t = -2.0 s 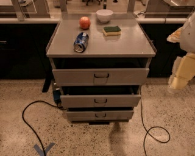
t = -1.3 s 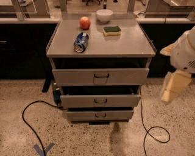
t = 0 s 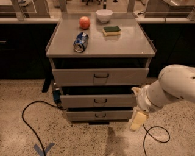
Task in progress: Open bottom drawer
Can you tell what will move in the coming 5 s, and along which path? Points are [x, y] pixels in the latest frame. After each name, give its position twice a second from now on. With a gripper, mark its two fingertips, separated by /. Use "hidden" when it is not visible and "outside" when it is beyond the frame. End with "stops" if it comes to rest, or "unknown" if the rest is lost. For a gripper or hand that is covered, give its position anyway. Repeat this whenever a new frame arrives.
robot gripper with yellow fingers: [132, 129]/[132, 89] [124, 127]/[127, 90] [120, 128]/[125, 96] [118, 132]/[124, 103] [114, 138]/[121, 109] [109, 143]/[115, 114] [101, 145]/[108, 117] [99, 142]/[107, 116] [97, 141]/[105, 116] [96, 138]/[105, 115] [96, 133]/[106, 112]

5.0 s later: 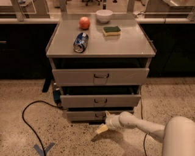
robot gripper with yellow fingers: [96, 133]/[106, 112] [97, 129]/[107, 109] [98, 126]/[109, 107] [99, 124]/[110, 107] [101, 126]/[111, 108] [100, 128]/[110, 111] [100, 131]/[110, 114] [99, 129]/[109, 111] [99, 126]/[109, 108] [99, 124]/[109, 107] [99, 124]/[110, 108]

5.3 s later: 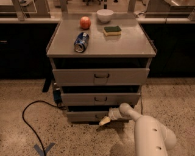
grey drawer with black handle: [100, 116] [100, 119] [101, 121] [101, 123] [101, 125] [101, 126] [101, 127] [101, 129] stops
robot gripper with yellow fingers: [100, 124]/[110, 109] [101, 126]/[110, 112] [102, 130]/[111, 117] [102, 136]/[111, 122] [103, 141]/[112, 127] [102, 145]/[112, 130] [102, 149]/[111, 134] [102, 153]/[110, 137] [101, 155]/[110, 139] stops

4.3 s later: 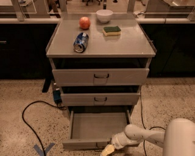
robot gripper with yellow fingers: [101, 155]/[110, 140] [101, 155]/[110, 140] [101, 155]/[110, 140] [101, 153]/[110, 138] [101, 148]/[109, 133] [101, 141]/[109, 127] [102, 142]/[110, 129] [102, 146]/[111, 133] [101, 150]/[109, 137] stops

